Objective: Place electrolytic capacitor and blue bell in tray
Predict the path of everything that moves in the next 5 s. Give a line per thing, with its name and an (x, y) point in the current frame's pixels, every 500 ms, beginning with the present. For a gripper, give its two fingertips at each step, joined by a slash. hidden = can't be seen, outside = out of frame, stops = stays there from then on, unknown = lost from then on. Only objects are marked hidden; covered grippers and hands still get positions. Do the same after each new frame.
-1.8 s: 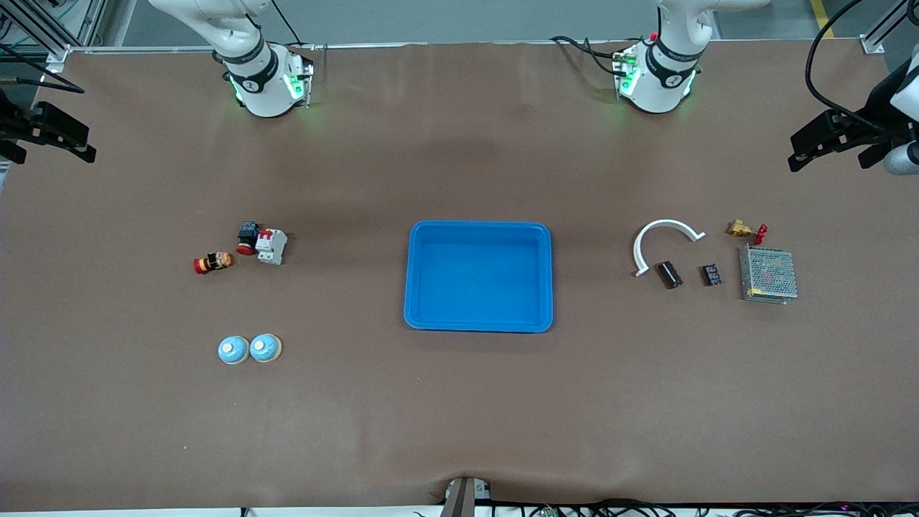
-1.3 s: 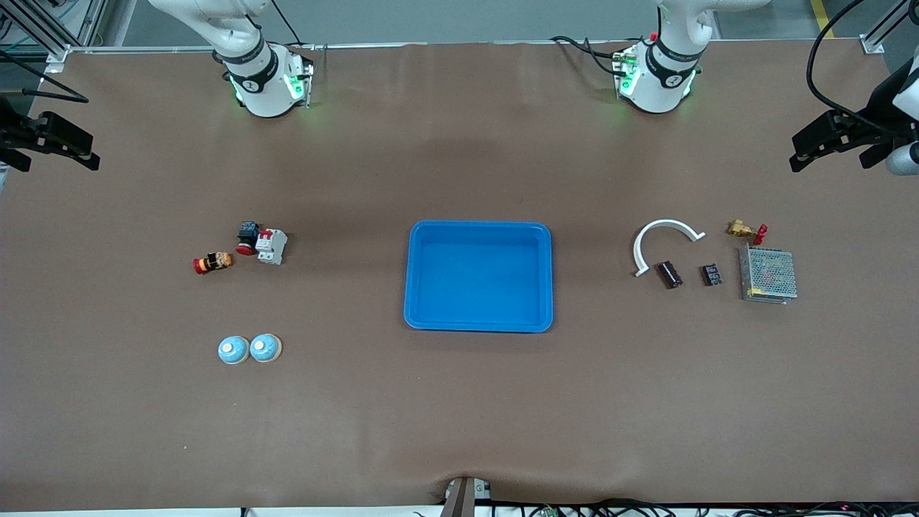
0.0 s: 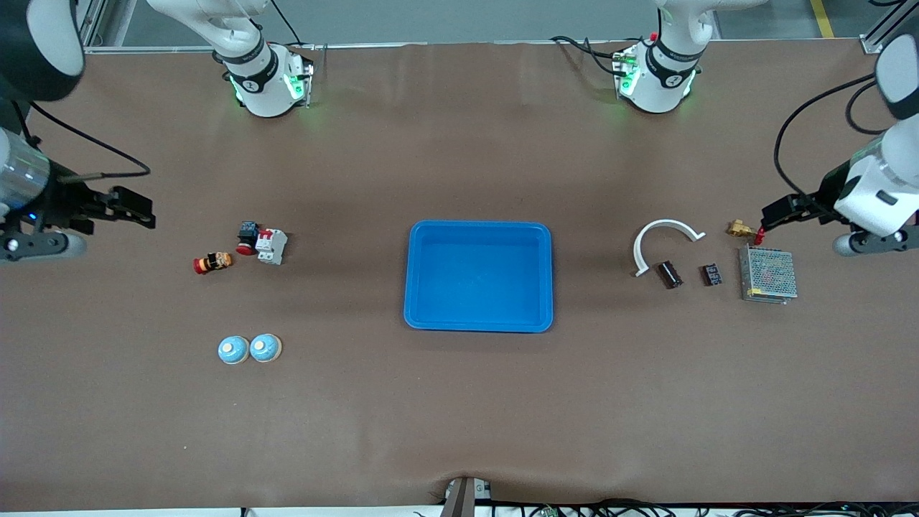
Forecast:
short black electrolytic capacitor: (711, 274) (711, 274) (711, 274) (711, 274) (711, 274) (711, 274) (715, 276) (723, 284) (686, 282) (644, 279) (574, 265)
robot's left gripper: (765, 227)/(817, 221) (735, 255)/(778, 247) (720, 266)/(758, 257) (706, 277)/(735, 270) (705, 279)/(730, 273) (706, 278)/(727, 272) (708, 276)/(720, 273) (714, 285)/(727, 282) (699, 288)/(713, 284) (641, 281)/(654, 277) (575, 267)/(588, 261)
robot's right gripper: (96, 229)/(153, 224) (137, 265)/(190, 250) (170, 297)/(212, 263) (198, 340)/(225, 297) (211, 354)/(231, 312) (225, 370)/(244, 330) (230, 372)/(248, 332) (235, 373)/(252, 334) (242, 372)/(258, 334) (255, 370)/(269, 333) (258, 368)/(271, 331)

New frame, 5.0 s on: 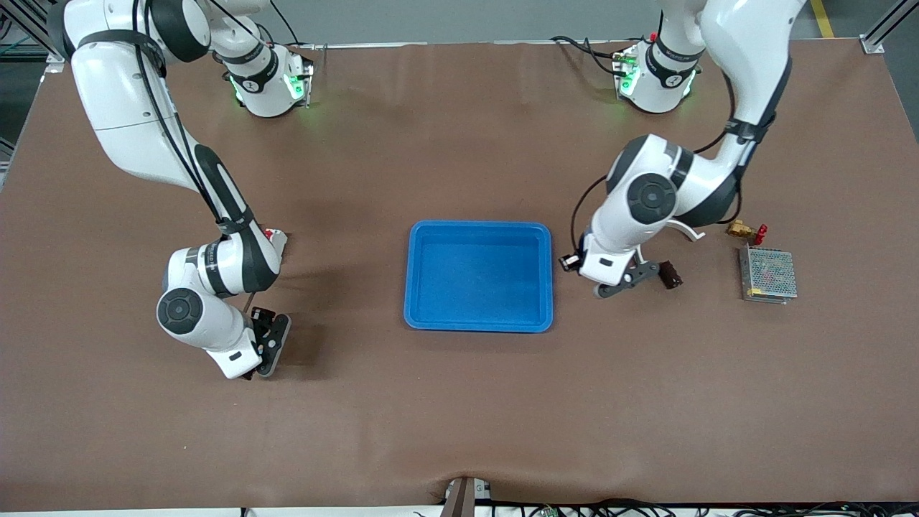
light blue bell: hidden hidden hidden hidden (273, 352) (310, 340) (352, 326) (394, 312) (416, 296) (432, 283) hidden
short black electrolytic capacitor: (569, 264) (537, 262) (520, 261) (516, 261) (515, 260) stops
robot's left gripper: (571, 266)/(584, 260) (541, 261)/(552, 253) (526, 260)/(536, 251) (518, 259)/(527, 249) (517, 257)/(525, 247) (510, 267)/(530, 244) (527, 276)/(555, 248) (591, 293)/(625, 268) (654, 298)/(688, 272) (664, 293)/(691, 267) (662, 282)/(687, 258)
robot's right gripper: (258, 368)/(272, 331) (261, 365)/(274, 328) (262, 362)/(272, 335) (260, 361)/(271, 334) (266, 366)/(279, 340) (287, 363)/(307, 340) (316, 347)/(341, 329) (375, 312)/(404, 303) (402, 292)/(431, 287) (419, 280)/(447, 276) (422, 273)/(449, 268)

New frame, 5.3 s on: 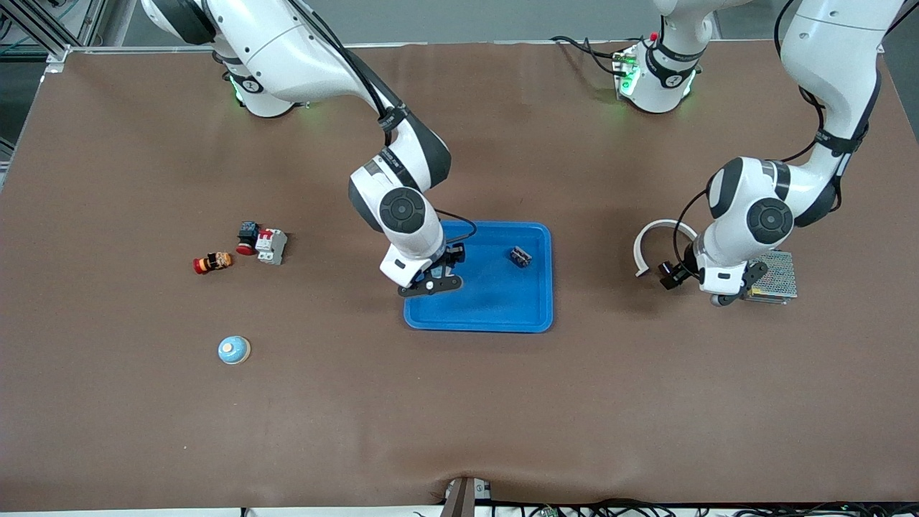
long dark brown electrolytic capacitor: (669, 274) (669, 274) (670, 276) (669, 287) (662, 295) (632, 295) (601, 294) (581, 296) (559, 296) (518, 290) (519, 293)
robot's left gripper: (666, 282)/(691, 261) (663, 282)/(682, 266) (666, 278)/(675, 271) (664, 293)/(674, 286) (658, 301)/(669, 293) (629, 301)/(640, 293) (595, 300)/(606, 291) (576, 302)/(586, 292) (556, 300)/(566, 290) (517, 291)/(525, 281) (517, 291)/(525, 281)
robot's right gripper: (424, 269)/(451, 264) (428, 264)/(454, 259) (429, 264)/(454, 259) (432, 264)/(458, 258) (428, 265)/(463, 257) (374, 275)/(416, 269) (302, 302)/(345, 289) (240, 349)/(278, 321) (228, 368)/(258, 333) (224, 371)/(246, 332) (201, 372)/(222, 333)

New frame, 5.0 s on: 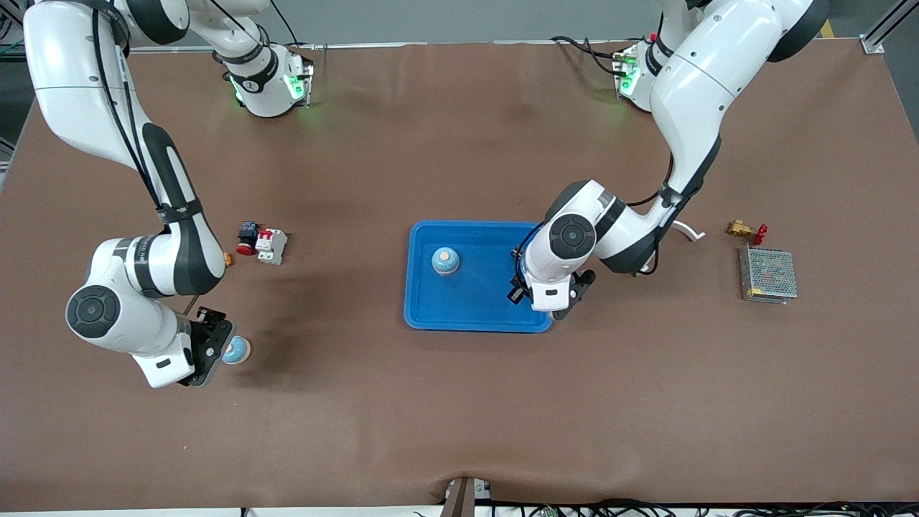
light blue bell: (233, 349) (233, 349) (233, 349) (233, 349) (234, 349) (235, 349) (236, 349) (236, 349) (238, 350) (250, 352) (277, 354)
robot's left gripper: (517, 291)/(525, 281) (520, 295)/(528, 285) (516, 303)/(529, 286) (511, 313)/(534, 283) (536, 323)/(565, 293) (614, 328)/(652, 302) (701, 300)/(751, 279) (730, 274)/(785, 256) (741, 258)/(798, 238) (798, 206)/(865, 199) (818, 173)/(883, 166)
robot's right gripper: (202, 372)/(223, 333) (212, 374)/(231, 335) (214, 371)/(232, 333) (219, 369)/(236, 332) (222, 367)/(239, 331) (221, 366)/(238, 330) (222, 366)/(239, 330) (225, 363)/(239, 334) (228, 362)/(240, 337) (230, 365)/(245, 340) (254, 366)/(273, 344)

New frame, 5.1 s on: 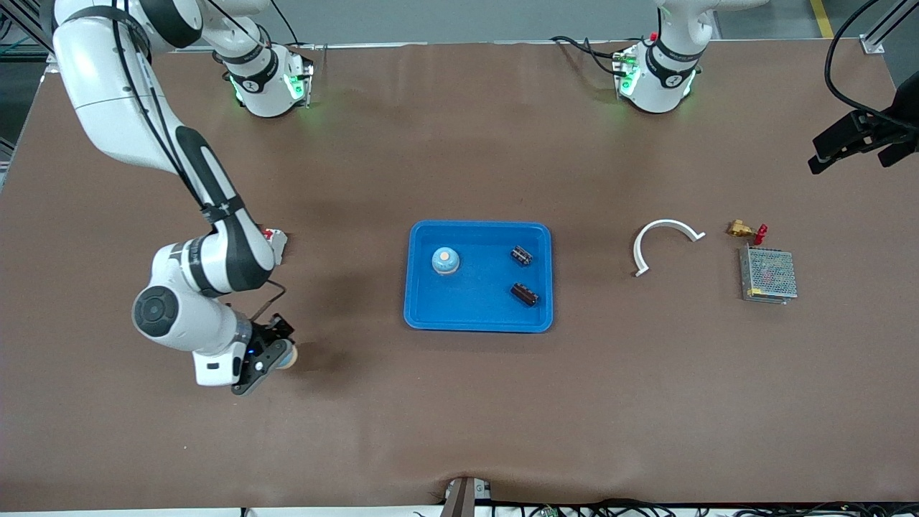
light blue bell: (283, 355) (339, 339) (392, 317) (422, 304) (432, 299) (437, 297) stops
robot's left gripper: (814, 170)/(879, 163) (780, 173)/(842, 169) (776, 172)/(838, 170) (777, 172)/(839, 170) (777, 172)/(840, 171) (777, 172)/(840, 171) (779, 172)/(842, 171) (780, 173)/(843, 172) (783, 176)/(845, 175) (779, 181)/(842, 180) (778, 181)/(841, 181)
robot's right gripper: (267, 364)/(288, 343) (325, 344)/(348, 328) (384, 313)/(409, 302) (407, 297)/(433, 289) (417, 295)/(443, 287) (421, 296)/(446, 289) (426, 295)/(451, 288) (427, 294)/(451, 288) (428, 296)/(452, 289) (422, 297)/(457, 287) (415, 297)/(453, 287)

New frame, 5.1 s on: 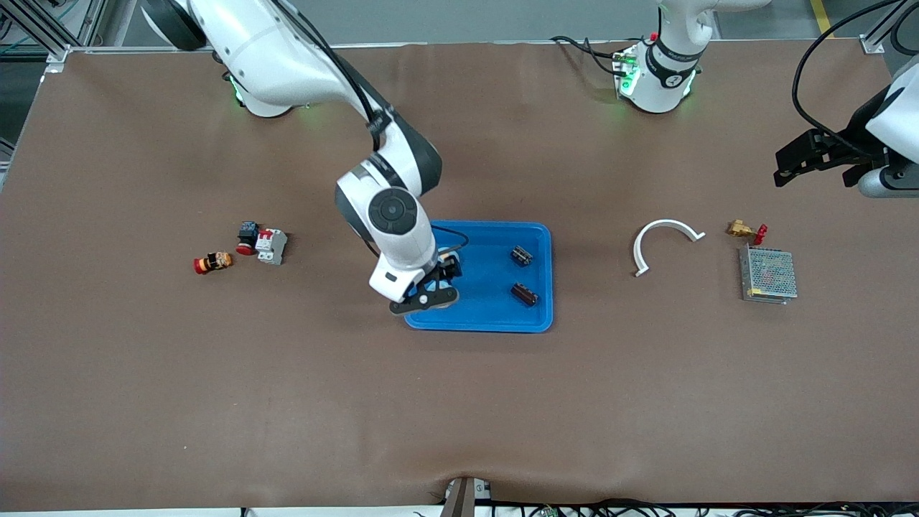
robot's right gripper: (408, 290)/(447, 280) (314, 222)/(365, 213) (162, 192)/(222, 183) (76, 174)/(139, 171) (46, 170)/(106, 171) (18, 166)/(79, 168) (13, 164)/(74, 166) (12, 164)/(74, 166) (6, 163)/(66, 166) stops

